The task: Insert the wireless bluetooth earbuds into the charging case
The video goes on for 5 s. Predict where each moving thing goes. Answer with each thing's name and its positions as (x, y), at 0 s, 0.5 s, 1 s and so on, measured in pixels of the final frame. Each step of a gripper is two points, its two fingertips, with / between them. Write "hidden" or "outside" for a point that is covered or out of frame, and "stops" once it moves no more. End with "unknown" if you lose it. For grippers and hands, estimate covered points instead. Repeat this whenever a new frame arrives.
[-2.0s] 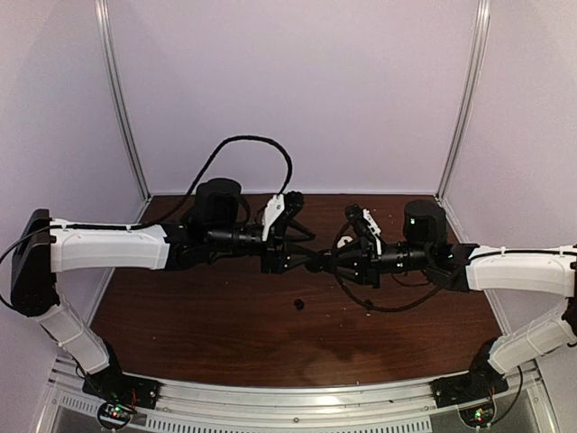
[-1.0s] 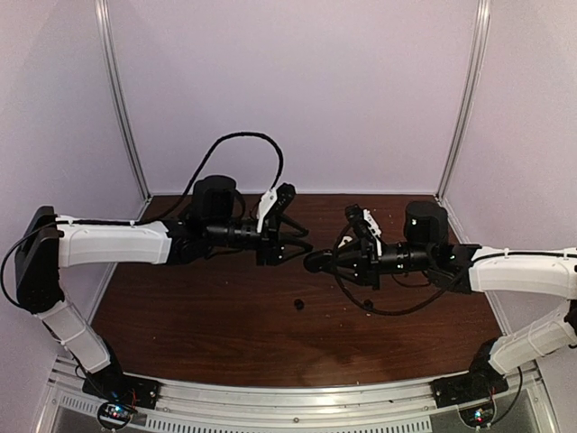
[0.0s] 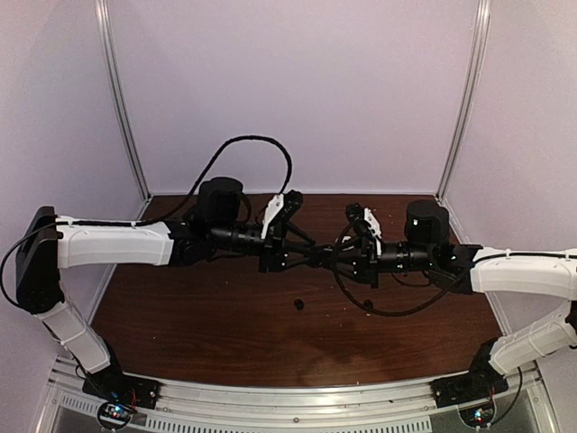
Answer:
black charging case: (320, 257) (319, 259) (319, 260) (320, 259) (320, 258) (320, 259) (325, 257) (335, 257) (336, 266) (337, 270) (337, 271)
robot's left gripper: (313, 242)/(315, 256) (302, 224)/(306, 237) (315, 252)/(315, 270) (311, 248)/(312, 263) (310, 246)/(311, 259) (308, 239)/(310, 253) (301, 230)/(304, 249) (277, 245)/(282, 258) (289, 271)/(291, 281) (304, 288)/(304, 296) (306, 295)/(305, 302)
robot's right gripper: (323, 265)/(324, 257) (322, 271)/(323, 262) (323, 266)/(325, 258) (323, 267)/(324, 258) (323, 267)/(325, 257) (323, 272)/(324, 262) (329, 264)/(330, 256) (341, 266)/(342, 259) (341, 281)/(341, 272) stops

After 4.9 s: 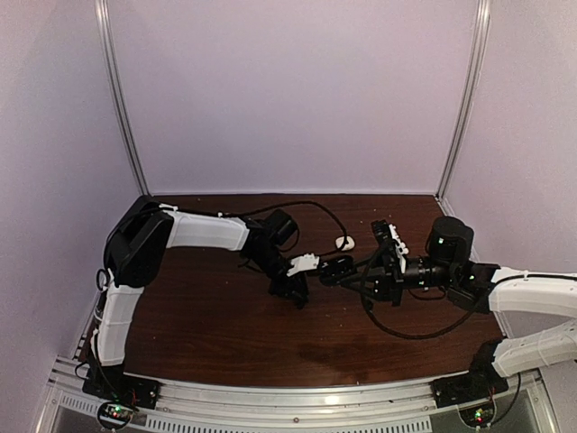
black charging case: (337, 271) (336, 272) (336, 272) (335, 270) (335, 269) (337, 264) (341, 254) (335, 254) (334, 252) stops
black earbud: (298, 304) (298, 304) (298, 305) (295, 307) (288, 313) (282, 287) (281, 226) (310, 239) (335, 244) (343, 244) (345, 244)
robot's left gripper: (306, 295)/(305, 302) (302, 299)/(301, 305) (301, 302)/(300, 304) (298, 303)/(298, 308) (293, 306)/(293, 307) (285, 301)/(285, 301) (279, 220)/(279, 221) (305, 232)/(305, 232) (334, 240)/(334, 241) (342, 238)/(342, 239) (343, 239)/(343, 239)
robot's right gripper: (341, 283)/(340, 274) (340, 284)/(339, 275) (340, 284)/(339, 275) (339, 283)/(339, 274) (339, 282)/(339, 273) (340, 279)/(341, 270) (344, 269)/(344, 258) (338, 268)/(339, 258) (336, 264)/(337, 254) stops

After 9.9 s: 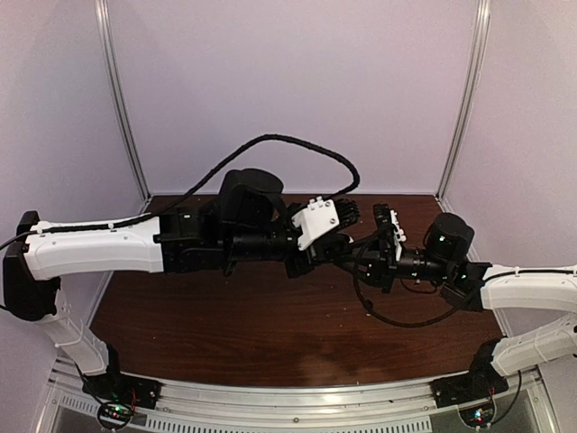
black charging case: (334, 248) (334, 246) (335, 244) (335, 244) (333, 249) (330, 252) (328, 256) (327, 259) (326, 261) (330, 258) (357, 228)
black earbud: (341, 244) hidden hidden (339, 242) (337, 247) (334, 251) hidden hidden hidden (335, 254) (360, 227)
robot's left gripper: (342, 243)/(342, 243) (340, 248)/(340, 248) (333, 260)/(334, 269) (318, 237)/(320, 250) (327, 241)/(329, 255) (328, 245)/(331, 259) (331, 249)/(332, 260) (336, 248)/(337, 256) (335, 258)/(335, 260) (337, 249)/(338, 260) (311, 231)/(315, 255)
robot's right gripper: (335, 258)/(336, 249) (335, 262)/(336, 253) (337, 253)/(339, 244) (337, 255)/(338, 245) (334, 263)/(334, 253) (331, 266)/(331, 255) (330, 269)/(330, 258) (329, 273)/(330, 263) (330, 274)/(330, 263) (331, 272)/(331, 262) (349, 248)/(352, 240)

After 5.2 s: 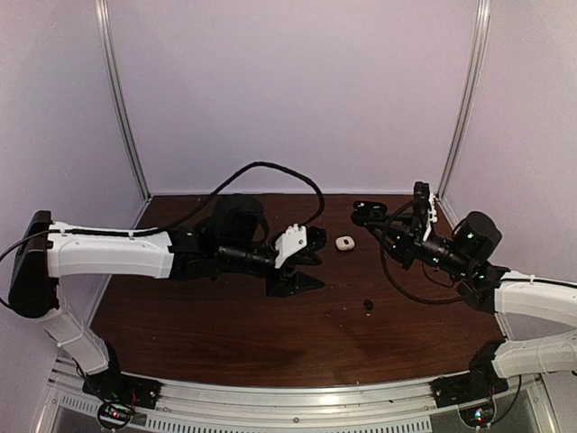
black charging case: (370, 214) (399, 194) (404, 194) (404, 196) (395, 200) (393, 201) (393, 202) (385, 208) stops
black earbud: (373, 213) (403, 194) (408, 194) (407, 196) (399, 200) (397, 201) (396, 202) (389, 207) stops
black earbud: (368, 305) (368, 305) (367, 305) (347, 306) (280, 308) (258, 307) (257, 307) (257, 307) (257, 307) hidden hidden
robot's left gripper: (320, 262)/(322, 285) (353, 295)/(354, 314) (368, 297)/(369, 313) (349, 302)/(351, 309) (264, 305)/(270, 310) (249, 299)/(264, 303) (250, 277)/(258, 281) (252, 292)/(257, 297) (239, 298)/(243, 301) (269, 311)/(272, 314) (286, 306)/(290, 312)
robot's right gripper: (368, 225)/(371, 218) (396, 203)/(401, 199) (401, 203)/(406, 200) (402, 204)/(407, 201) (392, 209)/(397, 206) (391, 209)/(396, 205) (391, 210)/(395, 206) (385, 217)/(388, 213) stops

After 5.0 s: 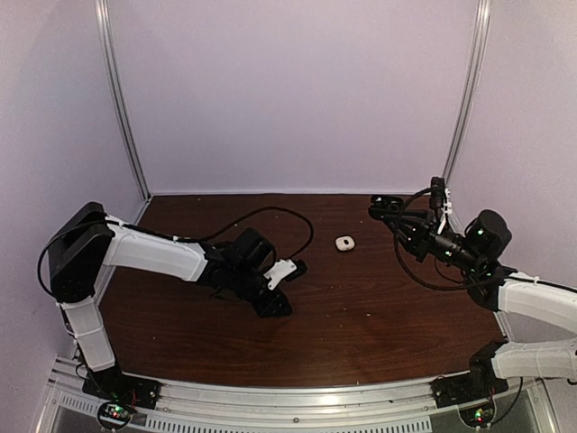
black charging case: (386, 207) (388, 207) (388, 207) (388, 207) (388, 207) (381, 214) (353, 240) (336, 257) (331, 263) stops
black earbud: (389, 207) (391, 206) (391, 206) (391, 206) (391, 206) (385, 213) (356, 238) (340, 254) (335, 260) stops
black earbud: hidden (278, 309) (278, 309) (279, 310) (280, 310) (283, 292) (297, 241) (320, 260) (324, 264) stops
robot's left gripper: (286, 306)/(290, 312) (263, 298)/(267, 303) (268, 308)/(272, 311) (273, 306)/(276, 309) (281, 306)/(284, 308) (279, 290)/(280, 292) (297, 230)/(297, 233) (315, 259)/(315, 262) (317, 266)/(317, 268) (320, 266)/(320, 268) (322, 264)/(322, 270)
robot's right gripper: (385, 217)/(388, 212) (387, 216)/(390, 211) (387, 216)/(389, 212) (387, 216)/(389, 212) (386, 217)/(389, 212) (385, 219)/(388, 214) (355, 256)/(354, 248) (340, 271)/(338, 261) (333, 280)/(331, 269) stops

